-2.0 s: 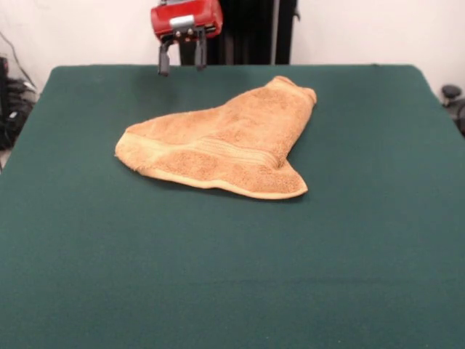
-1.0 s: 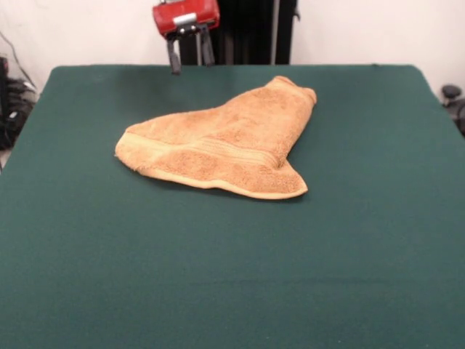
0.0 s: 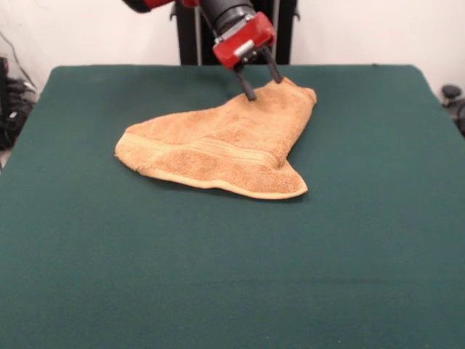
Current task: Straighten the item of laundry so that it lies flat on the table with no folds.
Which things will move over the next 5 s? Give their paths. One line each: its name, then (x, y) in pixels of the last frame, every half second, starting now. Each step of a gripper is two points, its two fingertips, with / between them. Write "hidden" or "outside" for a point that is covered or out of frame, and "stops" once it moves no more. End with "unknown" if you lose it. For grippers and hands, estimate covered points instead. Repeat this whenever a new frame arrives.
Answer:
orange towel: (230, 142) (230, 142) (230, 142) (226, 139) (226, 138) (226, 138) (228, 138) (240, 140) (250, 142) stops
gripper: (276, 81)/(256, 94) (272, 92)/(252, 104) (267, 92)/(247, 103) (230, 89)/(210, 93) (198, 80)/(178, 81) (203, 88)/(184, 92) (226, 93)/(208, 101) (270, 93)/(250, 103) (284, 91)/(265, 101) (265, 93)/(246, 101) (254, 87)/(233, 95)

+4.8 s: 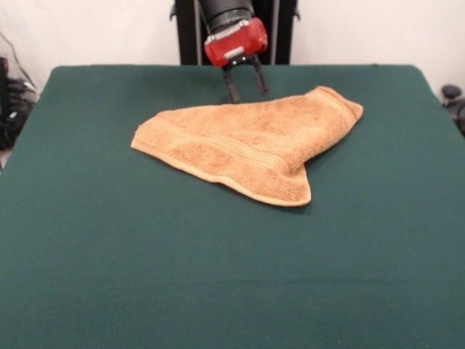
gripper: (260, 92)/(240, 100) (238, 82)/(217, 90) (226, 73)/(203, 82) (210, 78)/(188, 88) (163, 84)/(143, 87) (108, 36)/(87, 38) (84, 15)/(65, 17) (119, 67)/(102, 70) (138, 81)/(122, 87) (157, 85)/(142, 92) (176, 82)/(161, 90)

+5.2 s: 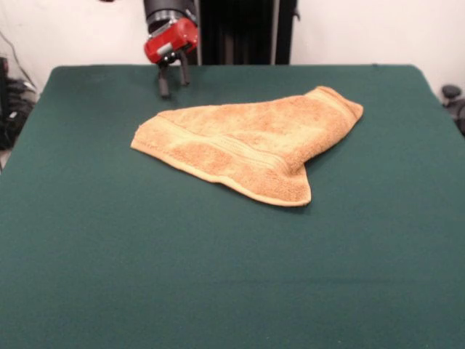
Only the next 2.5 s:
gripper: (182, 83)/(167, 91) (200, 81)/(183, 91) (199, 87)/(181, 96) (202, 93)/(182, 101) (194, 95)/(173, 103) (180, 95)/(159, 102)

